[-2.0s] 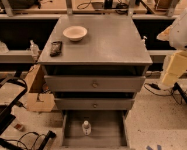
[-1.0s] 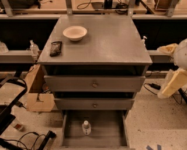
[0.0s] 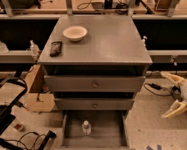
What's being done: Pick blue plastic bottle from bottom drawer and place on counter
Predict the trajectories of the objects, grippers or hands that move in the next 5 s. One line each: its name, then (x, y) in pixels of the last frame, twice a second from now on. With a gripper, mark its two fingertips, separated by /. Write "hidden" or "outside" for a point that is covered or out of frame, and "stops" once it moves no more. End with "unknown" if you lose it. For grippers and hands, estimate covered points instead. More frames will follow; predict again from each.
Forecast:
robot gripper with yellow fingers: (161, 73)/(162, 117) (153, 82)/(152, 123) (146, 91)/(141, 129) (138, 99)/(132, 134) (132, 106)/(124, 136) (125, 110)/(118, 138) (121, 110)/(113, 137) (112, 112)/(106, 136) (107, 113)/(100, 137) (101, 115)/(94, 138) (94, 115)/(89, 139)

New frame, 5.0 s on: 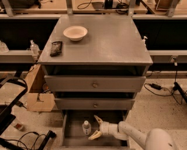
clear plastic bottle with blue label: (86, 128) (86, 128) (85, 129) (85, 128) (93, 127) (103, 122) (112, 111) (118, 100) (119, 94) (122, 74) (125, 46)
robot gripper with yellow fingers: (94, 115)/(89, 139) (89, 118)/(85, 138) (83, 122)/(81, 134) (83, 122)/(81, 131) (91, 119)/(89, 129) (101, 113)/(99, 124) (111, 100)/(109, 112) (117, 89)/(114, 101) (117, 83)/(113, 95) (121, 63)/(116, 75) (124, 33)/(118, 44)

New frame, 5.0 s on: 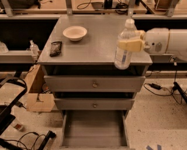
clear plastic bottle with blue label: (125, 46) (123, 23) (120, 16) (118, 14) (114, 14) (115, 17) (116, 20) (116, 23) (116, 26) stops
robot gripper with yellow fingers: (124, 33)/(118, 44) (121, 10)/(115, 20) (118, 4)/(113, 13) (116, 2)/(111, 10) (112, 2)/(107, 10) (113, 6)/(108, 13) (115, 9)/(110, 16) (115, 13)/(110, 19) (115, 17)/(110, 23) stops

